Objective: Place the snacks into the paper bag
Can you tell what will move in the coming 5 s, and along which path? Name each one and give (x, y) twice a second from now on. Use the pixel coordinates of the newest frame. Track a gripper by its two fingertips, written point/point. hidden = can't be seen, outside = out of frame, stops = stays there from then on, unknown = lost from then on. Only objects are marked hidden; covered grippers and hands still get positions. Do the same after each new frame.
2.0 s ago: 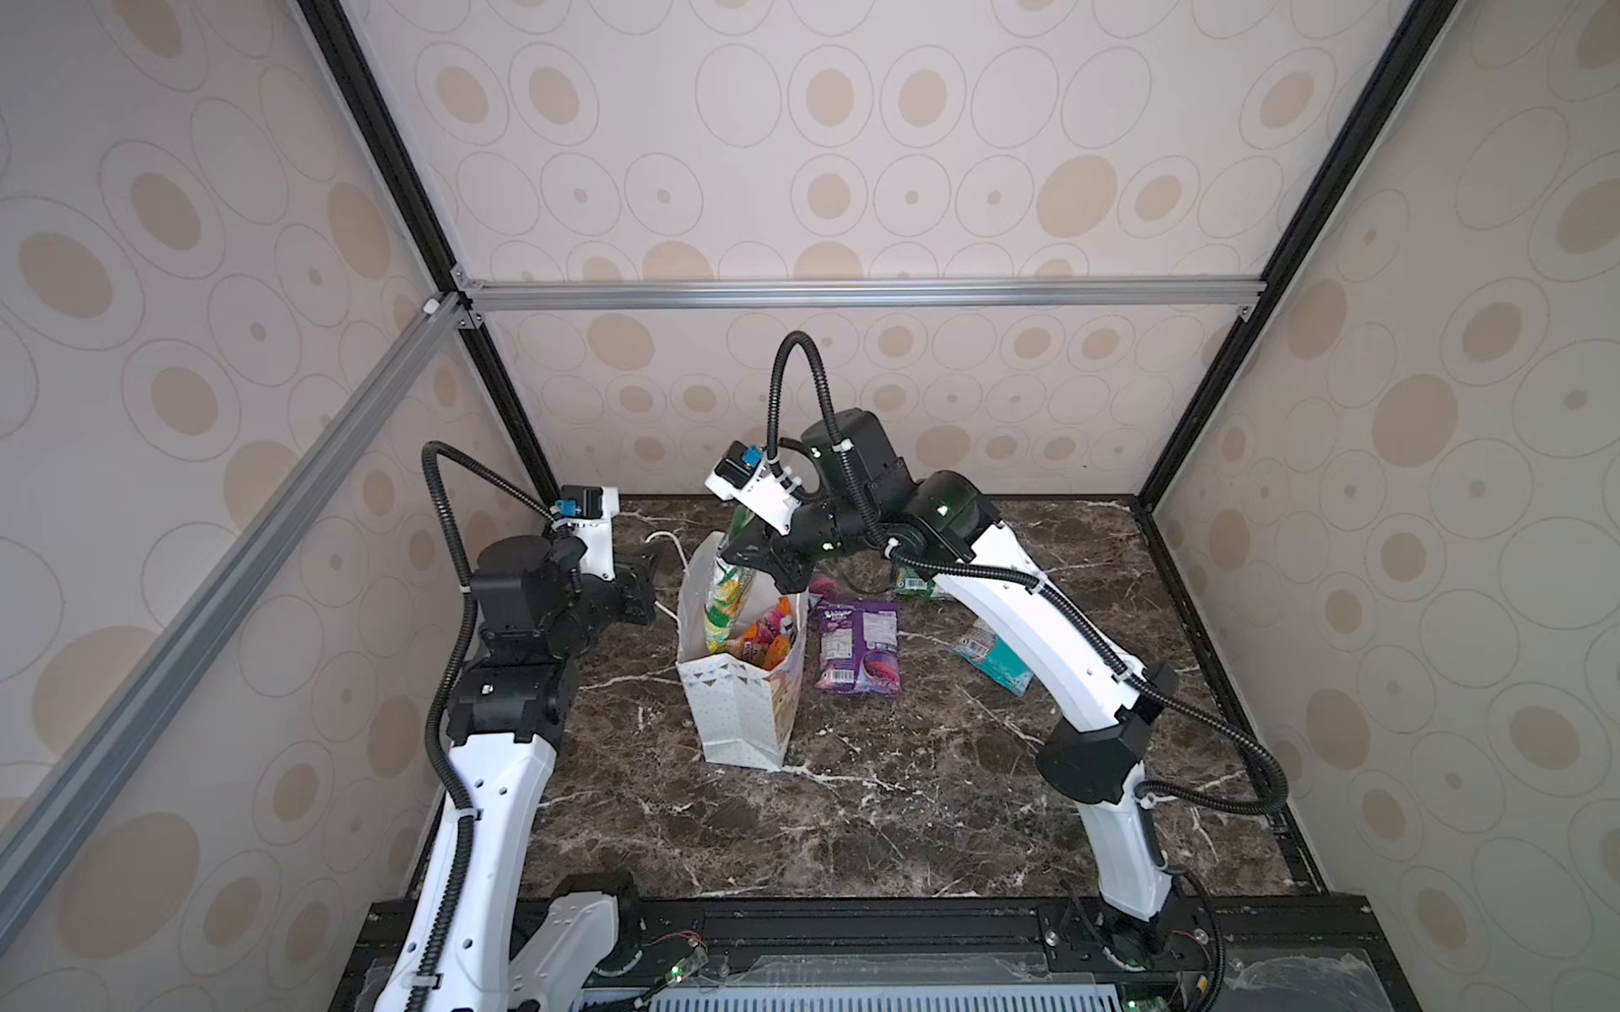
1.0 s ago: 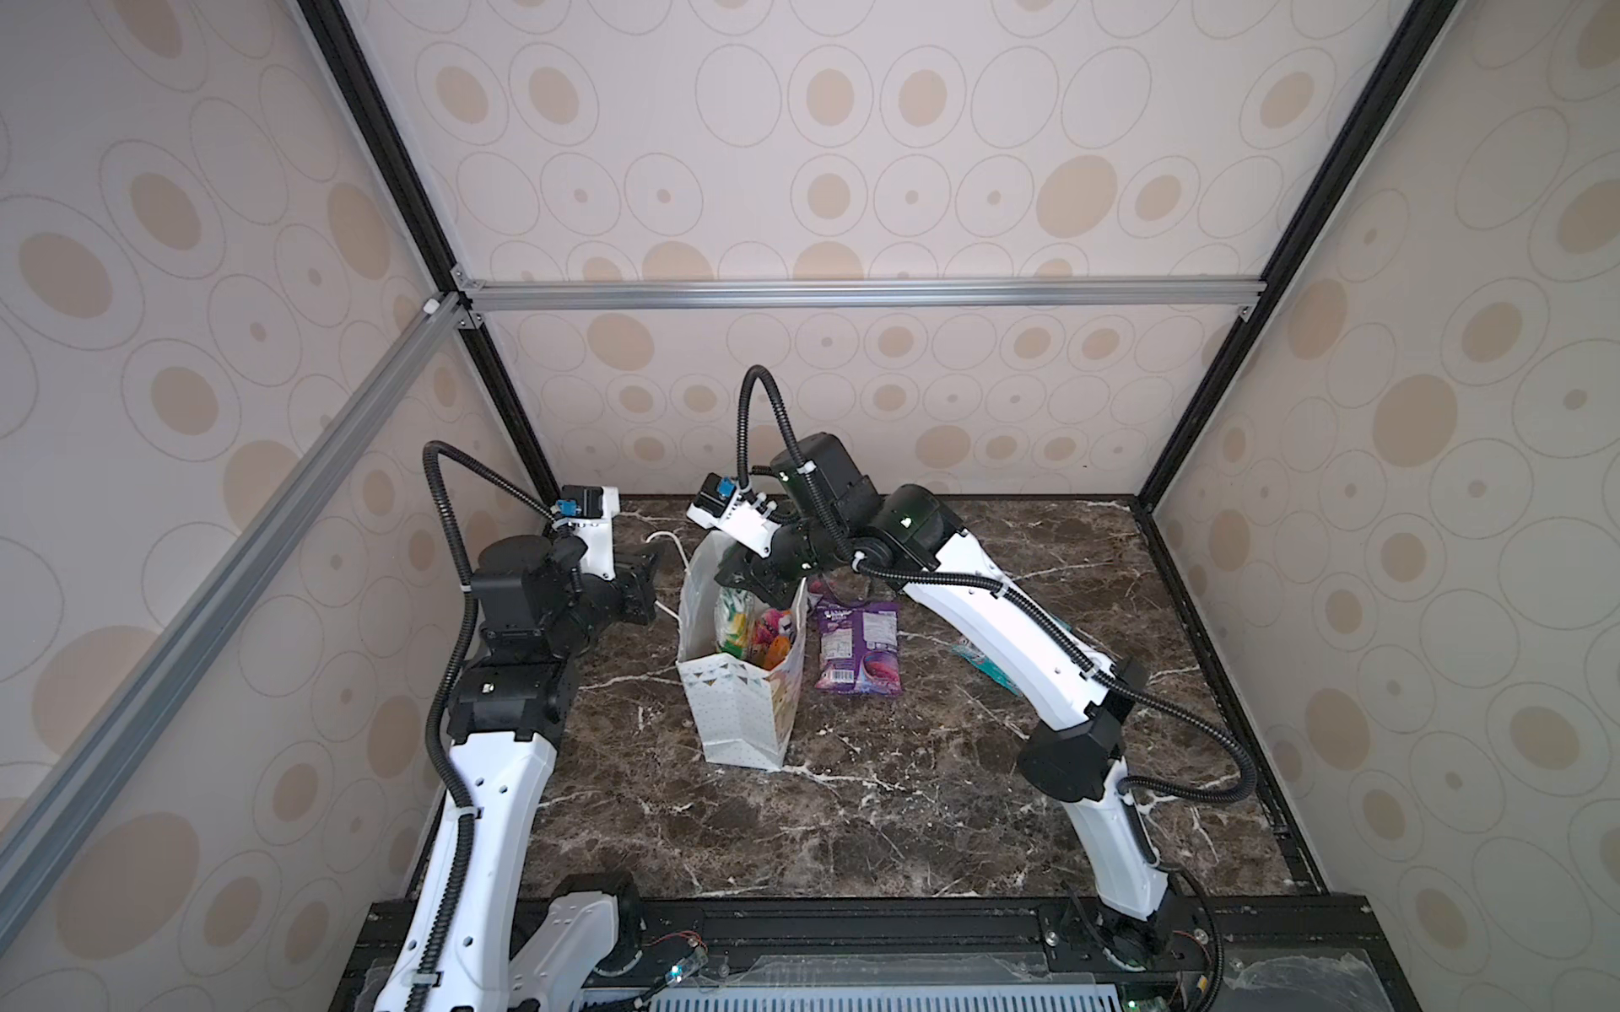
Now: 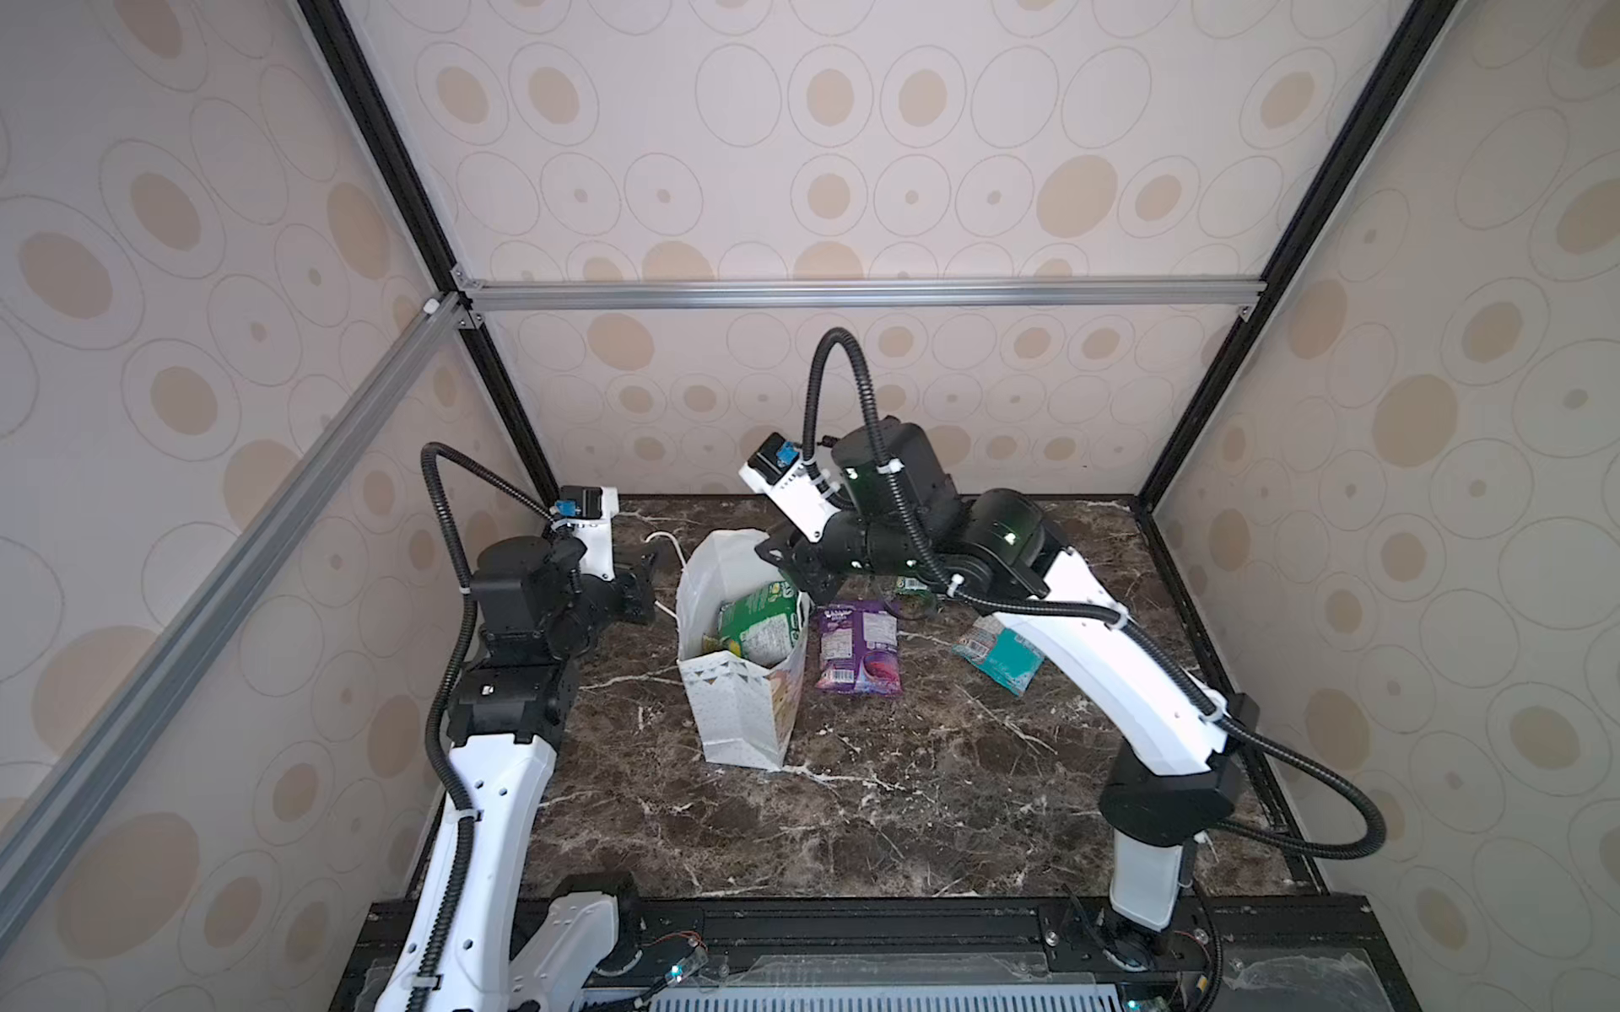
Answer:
robot's right gripper: (757, 551)/(768, 538) (834, 579)/(848, 565) (947, 630)/(969, 620) (977, 662)/(1006, 659) (924, 703)/(953, 699) (897, 700)/(927, 696) (885, 698)/(913, 696) (878, 695)/(906, 693) stops

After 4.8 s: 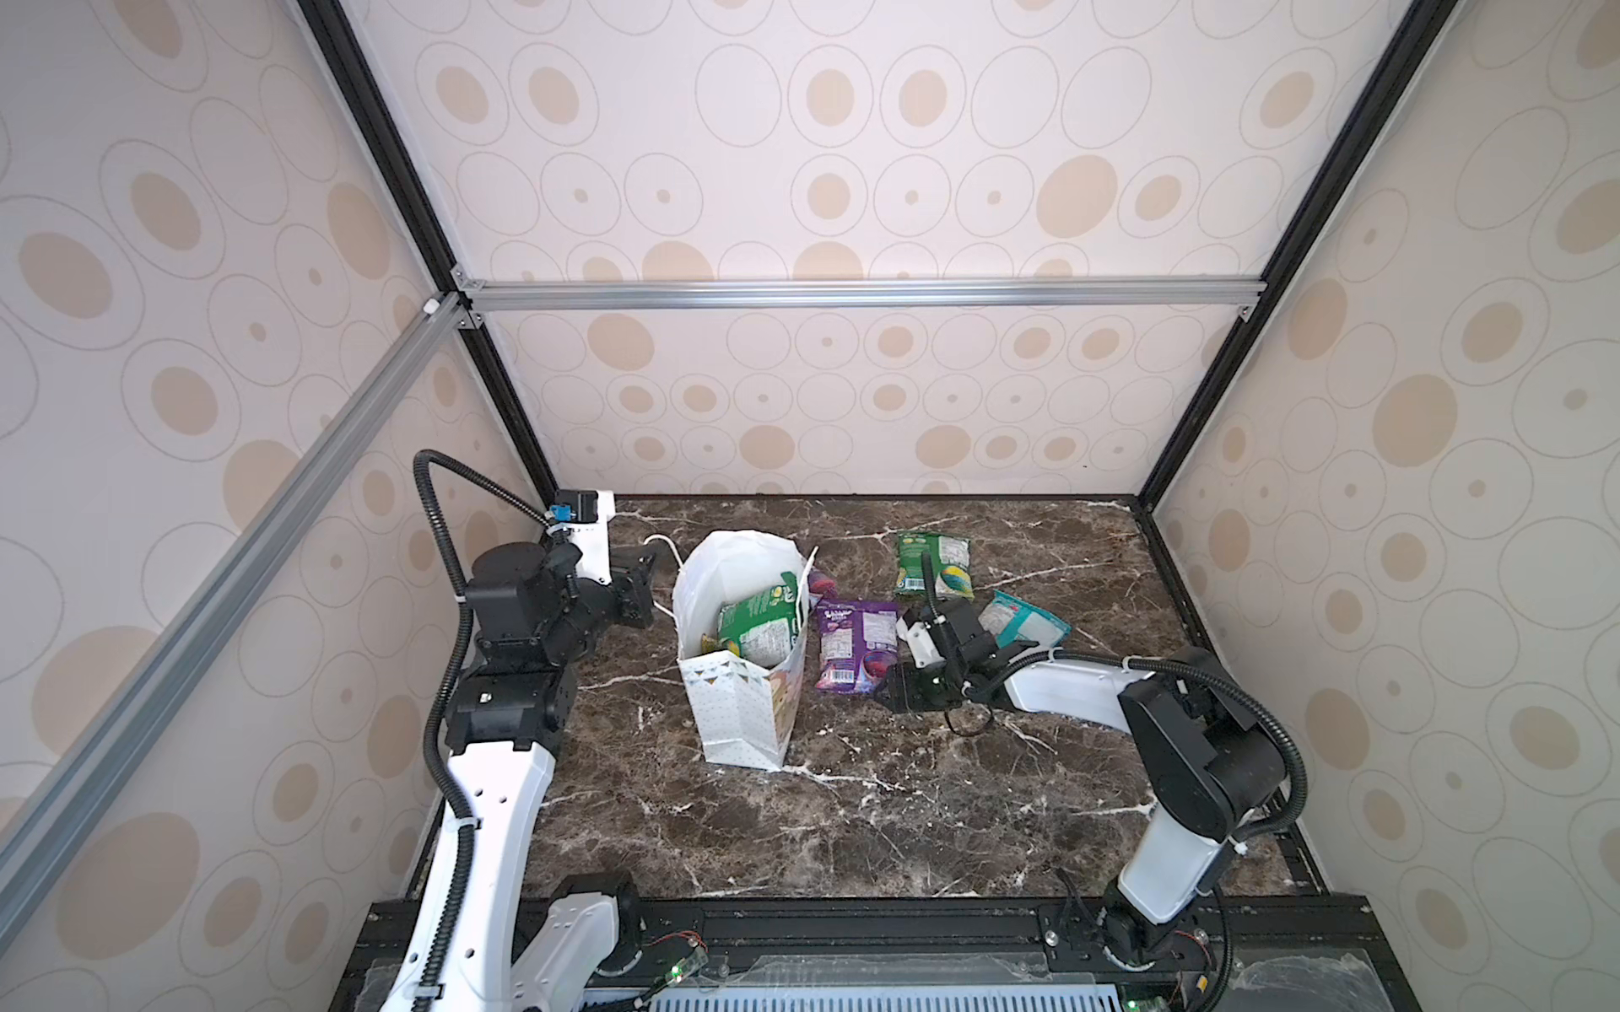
purple snack packet: (858, 648) (858, 648) (858, 645) (865, 645) (891, 650) (901, 650) (903, 619) (899, 586) (891, 555) (876, 524) (852, 494)
robot's right gripper: (875, 696)/(901, 695) (874, 689)/(896, 689) (886, 688)/(886, 688) (892, 688)/(892, 688) (905, 670)/(905, 670) (914, 644)/(914, 644) (919, 608)/(919, 608) (919, 558)/(919, 558) (898, 530)/(898, 530) (876, 497)/(876, 497) (847, 460)/(847, 460)

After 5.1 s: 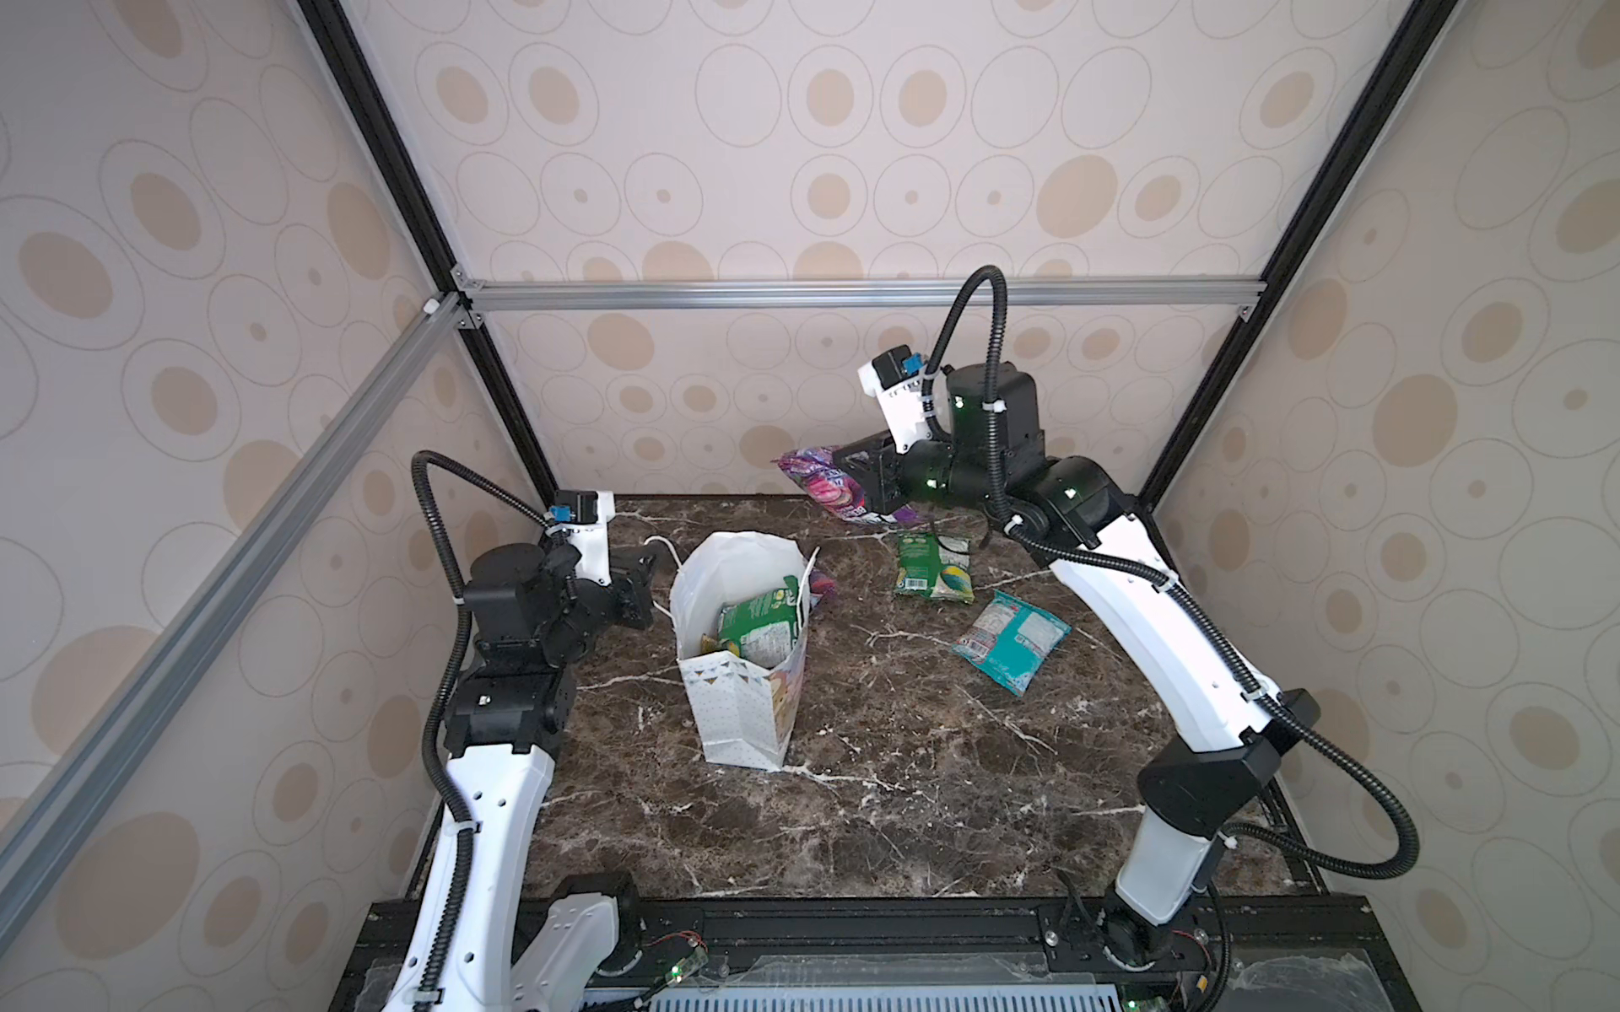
purple snack packet: (845, 486) (806, 482) (779, 485) (742, 514) (745, 553) (747, 595) (746, 630) (748, 641) (764, 653) stops
robot's right gripper: (834, 456)/(834, 456) (801, 432)/(801, 432) (771, 447)/(771, 447) (737, 482)/(737, 482) (745, 522)/(745, 522) (739, 587)/(739, 587) (754, 603)/(754, 603) (746, 609)/(747, 602) (741, 607)/(751, 572) (750, 618)/(771, 581) (760, 615)/(793, 593)

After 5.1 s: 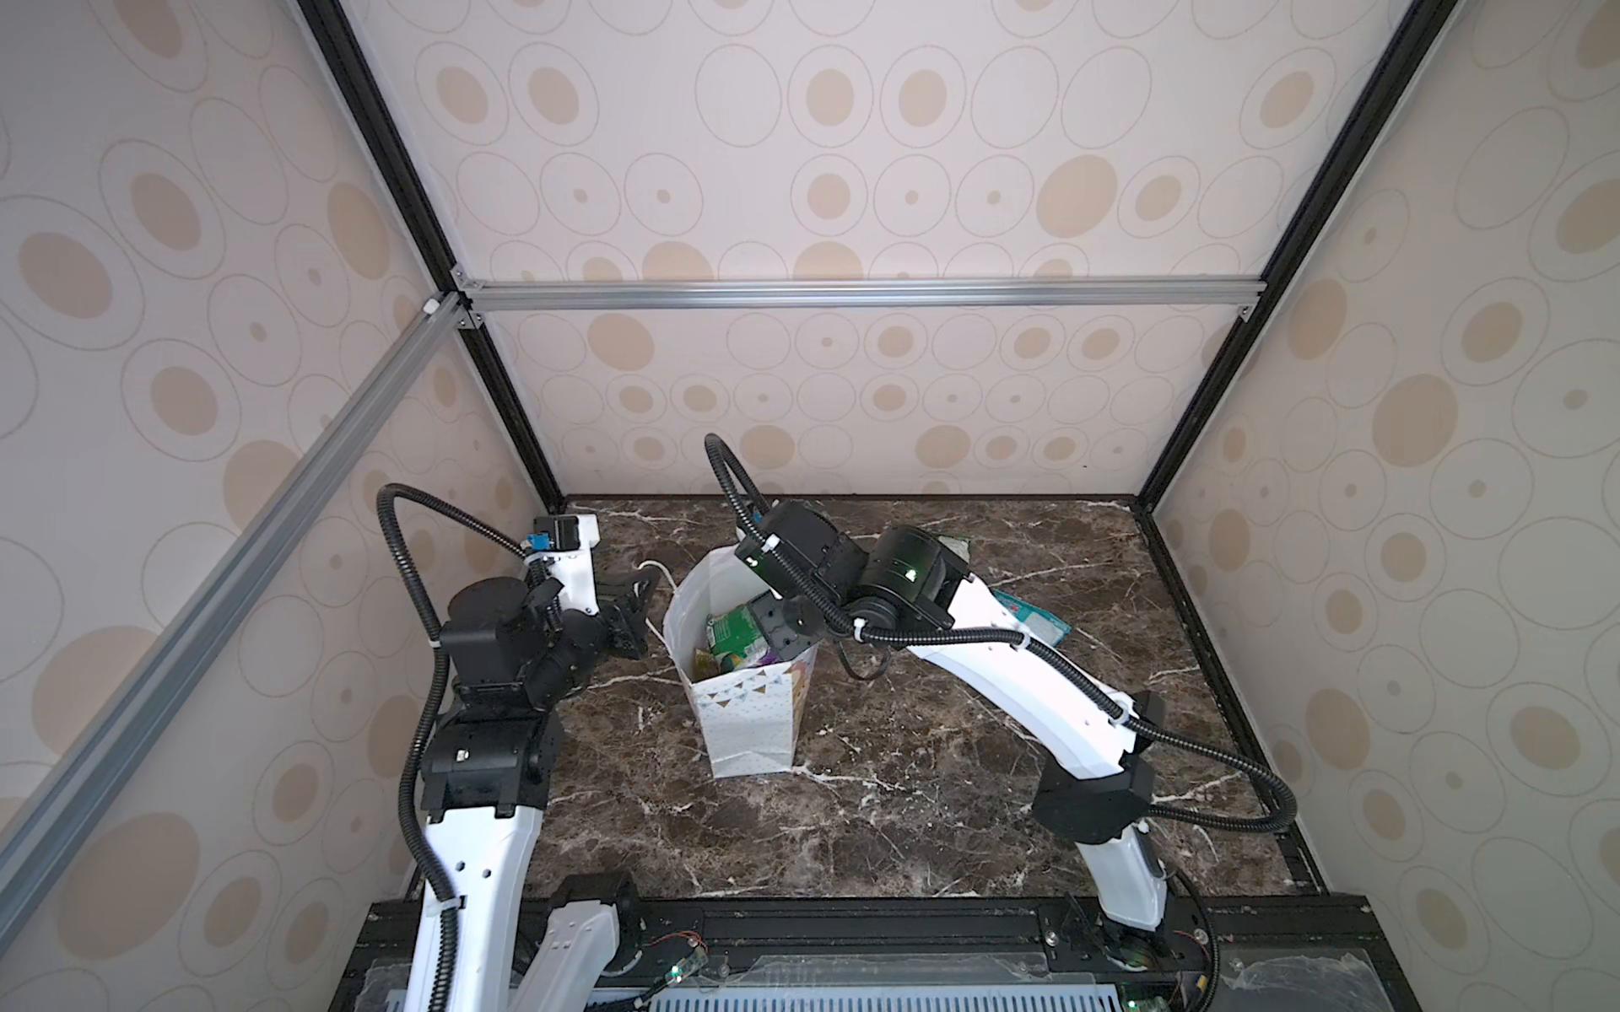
purple snack packet: (754, 660) hidden hidden hidden hidden hidden hidden hidden (711, 663) stops
robot's right gripper: (761, 620)/(795, 598) (763, 634)/(800, 611) (743, 639)/(779, 615) (734, 635)/(767, 614) (740, 648)/(763, 634) (745, 643)/(745, 643) (678, 630)/(678, 630) (683, 606)/(683, 606) (693, 591)/(707, 581) (727, 603)/(753, 580) (918, 606)/(953, 590)

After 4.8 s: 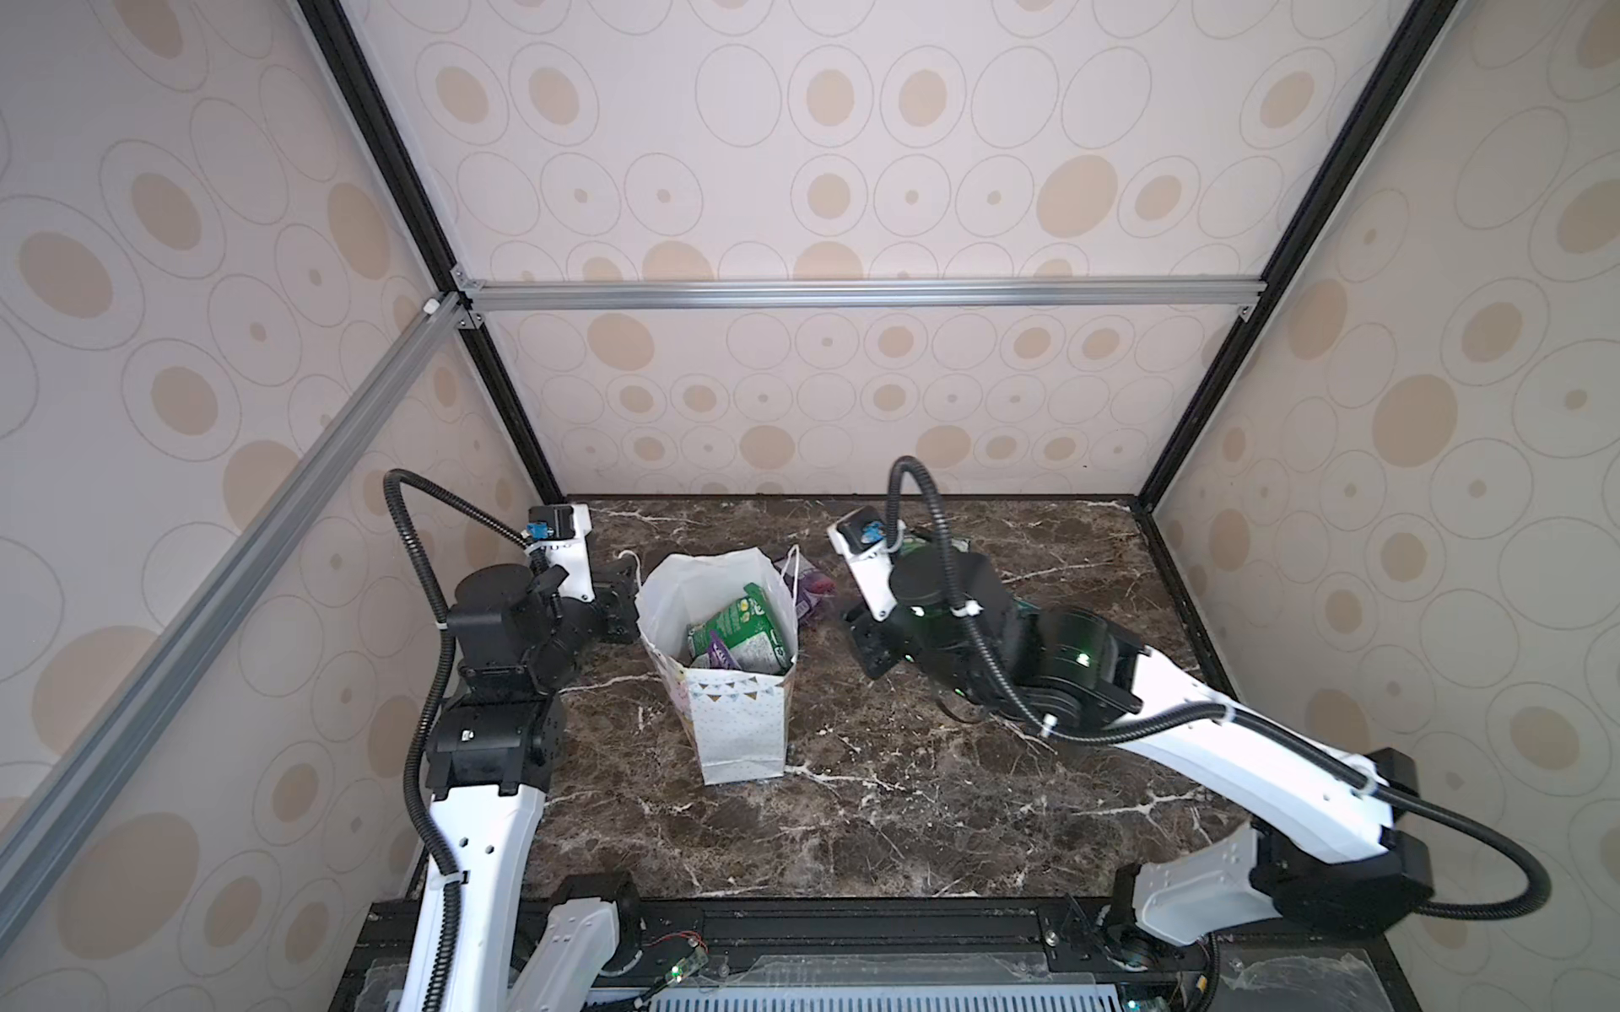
robot's right gripper: (827, 600)/(858, 577) (1017, 643)/(1054, 642) (1020, 677)/(1051, 687) (1030, 688)/(1057, 705) (1014, 693)/(1042, 711) (1003, 684)/(1031, 700) (997, 678)/(1026, 694) (999, 672)/(1022, 685) (1013, 681)/(1013, 681) (1022, 683)/(1022, 683) (1023, 665)/(1023, 665)

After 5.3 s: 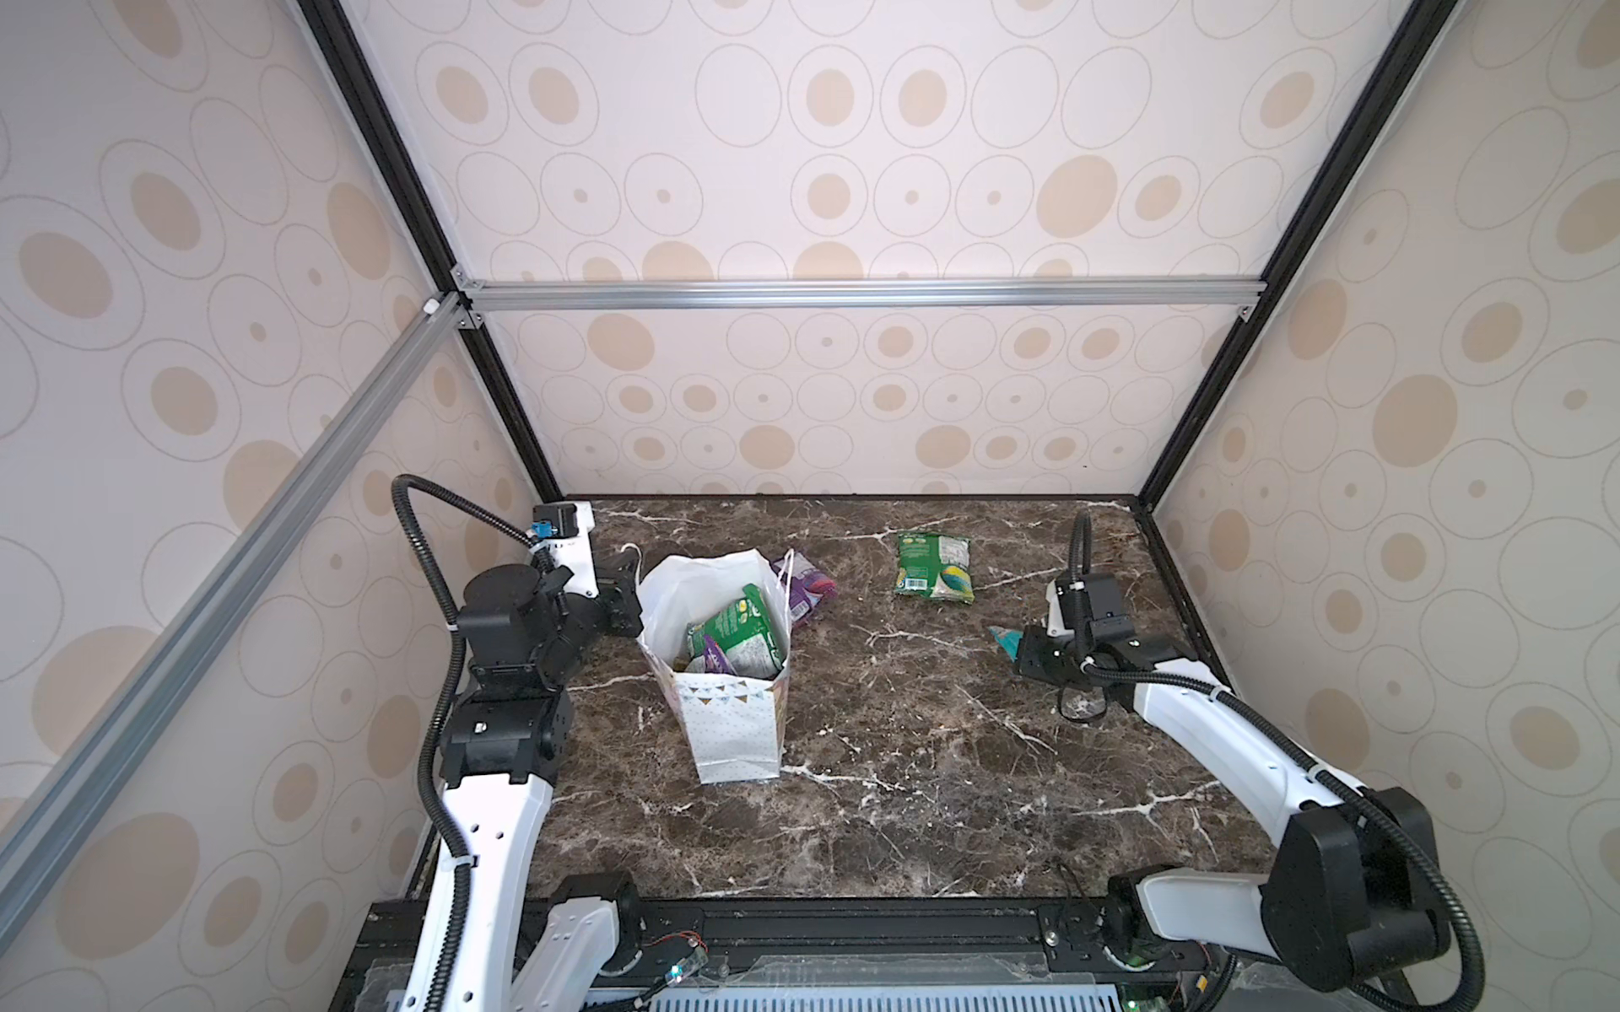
teal snack packet: (1025, 645) (1008, 625) (987, 604) (962, 584) (914, 559) (863, 524) (794, 500) (747, 496) (713, 505) (693, 524) (701, 541)
robot's right gripper: (1023, 655)/(1023, 655) (1022, 637)/(1022, 637) (991, 612)/(991, 612) (962, 589)/(962, 589) (912, 561)/(912, 561) (862, 525)/(862, 525) (806, 501)/(806, 501) (731, 497)/(731, 497) (691, 504)/(691, 504) (688, 539)/(688, 539) (697, 552)/(697, 552)

